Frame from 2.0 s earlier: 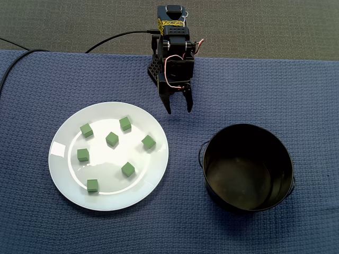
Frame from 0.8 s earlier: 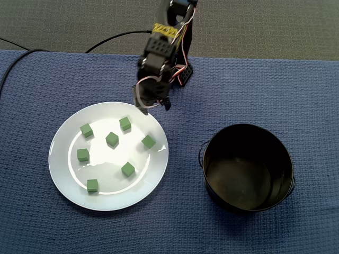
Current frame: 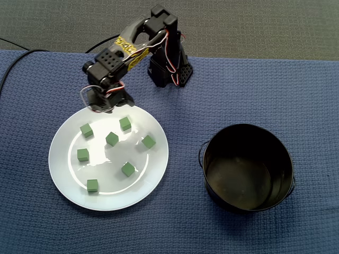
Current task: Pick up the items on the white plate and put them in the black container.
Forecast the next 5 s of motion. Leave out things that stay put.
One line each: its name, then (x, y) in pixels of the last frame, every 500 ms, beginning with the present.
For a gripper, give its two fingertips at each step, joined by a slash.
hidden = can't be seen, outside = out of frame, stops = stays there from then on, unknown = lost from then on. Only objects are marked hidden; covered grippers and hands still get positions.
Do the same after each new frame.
green cube: (125, 124) (125, 124) (124, 124) (122, 126) (119, 128) (119, 128) (119, 128) (118, 128) (123, 130) (160, 137) (243, 142)
gripper: (112, 114)/(125, 112) (112, 121)/(125, 119) (111, 125)/(124, 123) (115, 124)/(119, 123) (114, 126)/(124, 124) (111, 132)/(123, 128) (111, 137)/(124, 132) (114, 135)/(116, 134) (116, 131)/(118, 131) (143, 146)/(145, 147) (248, 149)/(250, 148)

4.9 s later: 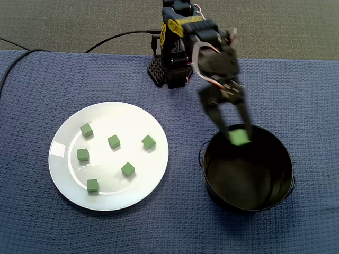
green cube: (239, 137) (257, 164) (266, 190) stops
green cube: (148, 142) (148, 142) (148, 142) (148, 142) (148, 142) (148, 142) hidden hidden (134, 125) (218, 110) (243, 169)
gripper: (231, 143)/(233, 142) (253, 167)/(255, 167) (229, 156)/(248, 162) (151, 129)/(156, 150) (146, 121)/(154, 139) (142, 128)/(151, 144) (142, 131)/(148, 142) (142, 133)/(143, 134) (116, 117)/(116, 119) (232, 117)/(234, 116) (237, 164)/(238, 165)

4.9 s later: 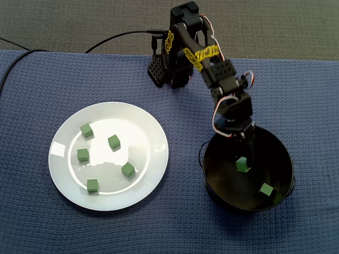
green cube: (243, 165) (245, 189) stops
green cube: (114, 141) (114, 141) (114, 141) (114, 141) (114, 141) (113, 141) (110, 139) (100, 126) (199, 98) (244, 145) (252, 173)
gripper: (239, 163)/(241, 164) (234, 152)/(257, 161) (118, 104)/(130, 120) (107, 124)/(115, 139) (105, 127)/(114, 141) (104, 133)/(112, 146) (106, 135)/(107, 137) (85, 136)/(86, 137) (192, 90)/(193, 89) (250, 154)/(251, 155) (234, 157)/(258, 170)

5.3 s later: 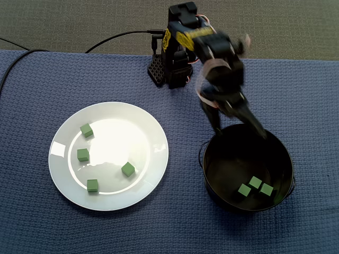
green cube: (128, 169) (128, 169) (128, 169) (128, 169) (125, 169) (122, 168) (124, 144) (173, 118) (257, 152) (257, 161) (256, 170)
gripper: (220, 135)/(251, 151) (118, 124)/(118, 125) (108, 160)/(109, 162) (113, 160)/(122, 167) (115, 164)/(125, 172) (117, 167)/(120, 170) (98, 154)/(99, 156) (201, 103)/(202, 103) (243, 160)/(247, 161) (199, 142)/(234, 158) (76, 136)/(89, 165)

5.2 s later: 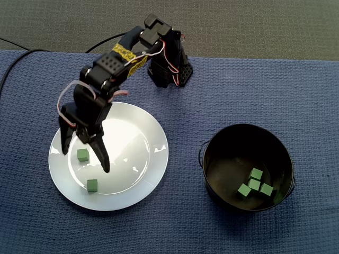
green cube: (93, 186) (93, 186) (93, 186) (88, 183) (86, 178) (85, 177) (82, 176) (75, 173) (80, 173) (154, 167) (227, 160)
gripper: (65, 151)/(89, 180) (60, 171)/(94, 189) (74, 183)/(106, 197) (74, 189)/(85, 194) (73, 189)/(75, 190) (65, 179)/(78, 189) (69, 173)/(83, 183) (72, 172)/(74, 173) (63, 162)/(64, 163) (216, 131)/(218, 131) (243, 150)/(244, 151)

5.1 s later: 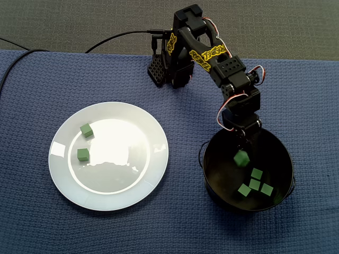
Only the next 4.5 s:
green cube: (242, 159) (233, 171) stops
green cube: (86, 130) (86, 130) (86, 130) (86, 130) (86, 130) (86, 130) (85, 128) (83, 125) (81, 101) (122, 72)
gripper: (241, 151)/(245, 154) (205, 117)/(233, 127) (109, 93)/(113, 115) (87, 105)/(94, 131) (77, 113)/(87, 136) (79, 118)/(88, 137) (78, 121)/(84, 135) (80, 122)/(81, 126) (67, 120)/(67, 121) (115, 78)/(116, 77)

